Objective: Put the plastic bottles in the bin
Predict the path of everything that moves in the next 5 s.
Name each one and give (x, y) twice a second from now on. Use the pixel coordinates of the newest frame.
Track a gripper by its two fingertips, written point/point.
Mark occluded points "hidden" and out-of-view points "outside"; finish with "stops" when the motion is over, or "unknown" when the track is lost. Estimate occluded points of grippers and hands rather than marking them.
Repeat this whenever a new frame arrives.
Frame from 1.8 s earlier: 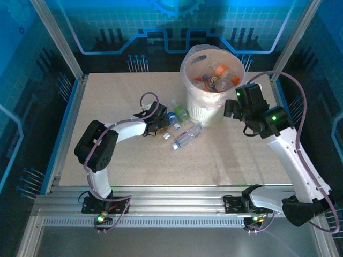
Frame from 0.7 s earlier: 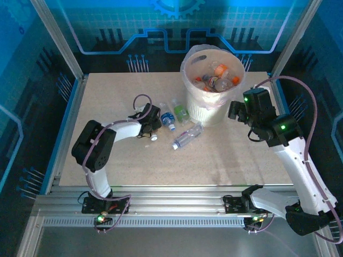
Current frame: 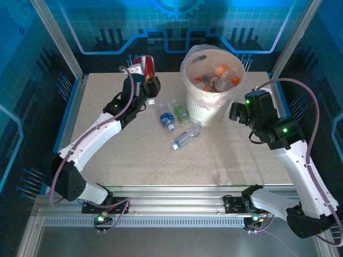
amber tea bottle with red label: (148, 77) (190, 47) (211, 56) (218, 66) (211, 73) (206, 75) stops
clear bottle with white cap: (188, 136) (188, 136) (188, 136) (188, 136) (188, 136) (188, 136) (188, 136) (188, 136) (188, 136) (193, 138) (218, 136)
robot's left gripper: (143, 82)/(155, 80) (185, 49)/(198, 51) (213, 56)/(224, 60) (212, 66)/(227, 72) (211, 63)/(228, 71) (189, 48)/(210, 57) (136, 81)/(156, 79) (118, 96)/(136, 88) (117, 99)/(134, 92) (118, 101)/(135, 93) (122, 104)/(138, 95)
robot's right gripper: (238, 108)/(262, 113) (239, 109)/(264, 115) (243, 112)/(267, 119) (243, 114)/(267, 122) (242, 115)/(266, 122) (228, 128)/(248, 136) (199, 136)/(218, 143) (182, 132)/(200, 139) (179, 134)/(197, 140) (187, 138)/(198, 142) (211, 147)/(219, 151)

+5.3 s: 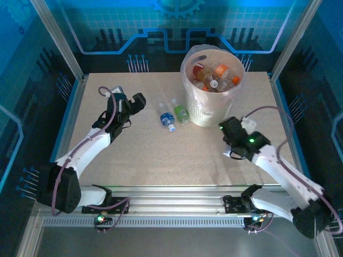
clear bottle with white cap: (235, 134) (242, 87) (223, 57) (225, 61) (223, 64) (222, 67) stops
bottle with blue label: (166, 117) (166, 117) (166, 117) (166, 117) (166, 117) (167, 117) (162, 118) (158, 101) (170, 66) (192, 52) (198, 55)
robot's left gripper: (124, 106)/(140, 97) (138, 114)/(153, 106) (146, 119)/(162, 112) (149, 117)/(165, 110) (152, 114)/(168, 108) (154, 117)/(169, 110) (156, 118)/(166, 114) (148, 107)/(156, 104) (165, 56)/(174, 54) (191, 49)/(200, 51) (198, 49)/(207, 54)
robot's right gripper: (231, 134)/(240, 139) (233, 86)/(244, 88) (216, 61)/(226, 60) (217, 66)/(229, 63) (214, 68)/(232, 62) (219, 65)/(242, 61) (221, 77)/(244, 75) (228, 87)/(252, 87) (230, 96)/(254, 97) (230, 102)/(254, 104) (230, 104)/(253, 106)

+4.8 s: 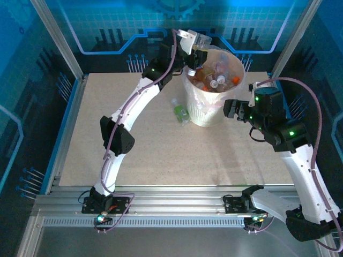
bottle with blue label: (198, 54) (197, 58) (197, 63) (196, 67) stops
bottle with green label: (181, 112) (181, 112) (181, 112) (181, 112) hidden hidden (181, 112) (180, 112) (175, 115) (174, 115) (171, 115)
robot's left gripper: (197, 48)/(206, 52) (197, 50)/(210, 59) (200, 46)/(216, 59) (170, 34)/(192, 42) (109, 85)/(128, 77) (97, 97)/(115, 87) (98, 100)/(116, 89) (99, 100)/(116, 89) stops
robot's right gripper: (229, 104)/(253, 106) (231, 104)/(254, 107) (227, 105)/(250, 107) (200, 118)/(221, 113) (168, 127)/(185, 117) (166, 121)/(180, 110) (170, 117)/(183, 107) (170, 119)/(182, 110) (161, 123)/(172, 113) (162, 116)/(177, 106) (164, 122)/(176, 115)

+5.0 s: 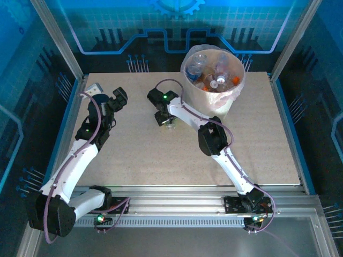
bottle with green label: (171, 115) (171, 95) (178, 66) (193, 64) (207, 62) stops
robot's left gripper: (101, 101)/(118, 90) (108, 96)/(125, 87) (145, 63)/(165, 60) (173, 54)/(192, 55) (180, 53)/(194, 54) (188, 56)/(196, 57) (186, 58)/(199, 59) (146, 67)/(168, 67) (108, 117)/(130, 114) (98, 135)/(118, 131) (109, 127)/(128, 127)
robot's right gripper: (164, 122)/(176, 115) (157, 113)/(164, 109) (187, 66)/(198, 63) (204, 62)/(213, 63) (202, 63)/(218, 65) (203, 62)/(219, 64) (215, 71)/(238, 73) (236, 113)/(259, 116) (243, 132)/(264, 136) (241, 131)/(262, 135) (235, 126)/(255, 128)

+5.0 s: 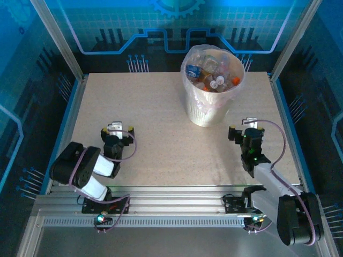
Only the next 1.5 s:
robot's left gripper: (109, 127)/(128, 127) (109, 116)/(127, 116) (113, 118)/(130, 119) (113, 119)/(130, 119)
robot's right gripper: (235, 126)/(255, 128) (232, 123)/(252, 124) (225, 123)/(244, 121) (220, 119)/(238, 116)

